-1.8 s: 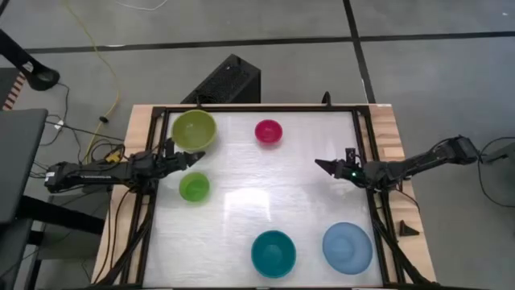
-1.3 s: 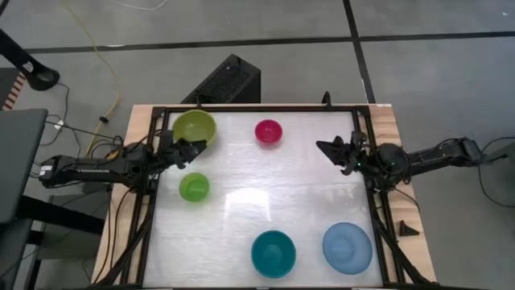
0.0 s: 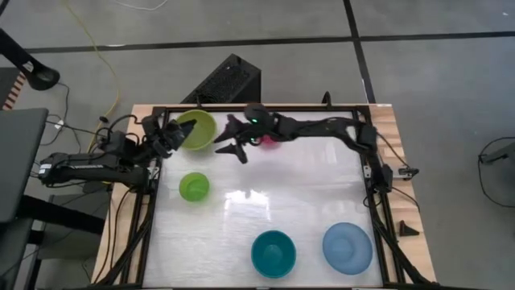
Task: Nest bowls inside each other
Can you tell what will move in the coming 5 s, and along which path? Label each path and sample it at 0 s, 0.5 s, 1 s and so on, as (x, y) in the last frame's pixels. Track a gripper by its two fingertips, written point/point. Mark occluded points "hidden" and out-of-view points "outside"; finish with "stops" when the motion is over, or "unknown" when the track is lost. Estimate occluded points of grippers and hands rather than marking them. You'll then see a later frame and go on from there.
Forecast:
large olive green bowl: (194, 130) (194, 130) (194, 130) (204, 130) (220, 128) (243, 155) (258, 172) stops
robot's right gripper: (216, 151)/(214, 140) (206, 144)/(203, 133) (209, 145)/(207, 135) (216, 153)/(215, 149) (229, 156)/(229, 153) (251, 192)/(251, 189) (256, 197)/(256, 194) (248, 205)/(253, 191) (278, 177)/(285, 161) (331, 195)/(337, 180) (349, 207)/(354, 196)

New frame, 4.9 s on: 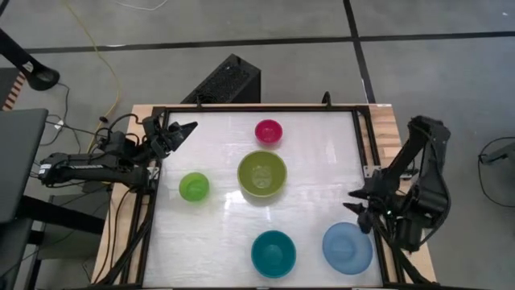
translucent light blue bowl: (348, 248) (346, 248) (344, 248) (342, 247) (302, 196) (281, 175) (272, 175) (262, 175) stops
robot's left gripper: (196, 123)/(191, 128) (202, 126)/(198, 130) (207, 127)/(204, 131) (207, 126)/(204, 129) (207, 125)/(204, 129) (207, 126)/(204, 129) (207, 127)/(204, 130) (208, 128)/(205, 132) stops
robot's right gripper: (344, 205)/(349, 194) (354, 221)/(357, 211) (353, 232)/(356, 222) (340, 232)/(340, 231) (299, 183)/(299, 183) (275, 162)/(276, 161) (269, 160)/(270, 159) (266, 158)/(273, 148) (288, 197)/(294, 189) (287, 245)/(293, 237) (279, 247)/(280, 246)

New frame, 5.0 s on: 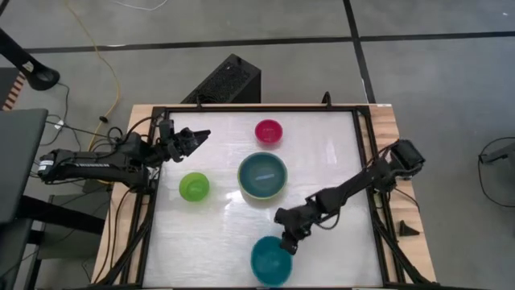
teal bowl: (271, 261) (262, 193) (268, 171) (271, 175) stops
small bright green bowl: (194, 187) (194, 187) (194, 187) (194, 187) (194, 187) (194, 187) (197, 187) (231, 183) (248, 180) (265, 177) (272, 176)
robot's left gripper: (210, 132)/(206, 136) (210, 132)/(206, 136) (210, 133)/(206, 136) (210, 133)/(207, 137) (217, 154)/(216, 158) (202, 189)/(207, 194) (196, 198)/(201, 204) (236, 194)/(236, 194) (261, 180)/(261, 180) (273, 183)/(273, 183) (278, 184)/(278, 188)
robot's right gripper: (279, 247)/(280, 246) (271, 176)/(272, 175) (286, 165)/(287, 164) (278, 169)/(287, 163) (265, 139)/(271, 134) (266, 141)/(272, 136) (266, 144)/(272, 139) (274, 144)/(280, 139) (302, 129)/(310, 124) (328, 127)/(336, 122) (326, 131)/(333, 127)

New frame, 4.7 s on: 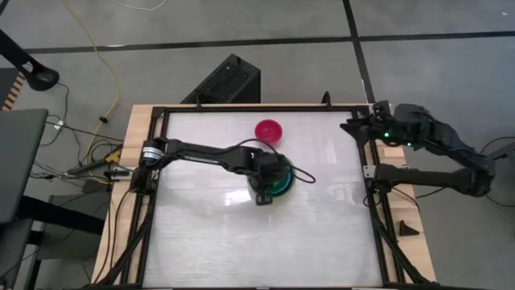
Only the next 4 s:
small pink bowl: (269, 132) (269, 132) (268, 132) (267, 132) (266, 131) (257, 135) (268, 163) (274, 177) (275, 178)
robot's left gripper: (273, 186)/(273, 186) (279, 172)/(281, 183) (268, 133)/(274, 147) (246, 113)/(254, 127) (238, 113)/(246, 127) (237, 117)/(245, 131) (238, 115)/(245, 129) (242, 115)/(249, 129) (243, 116)/(250, 130)
robot's right gripper: (333, 126)/(341, 121) (320, 137)/(327, 133) (295, 147)/(300, 144) (276, 134)/(285, 136) (272, 133)/(280, 134) (265, 134)/(266, 134) (273, 153)/(274, 152) (279, 170)/(280, 169) (272, 166)/(280, 157)

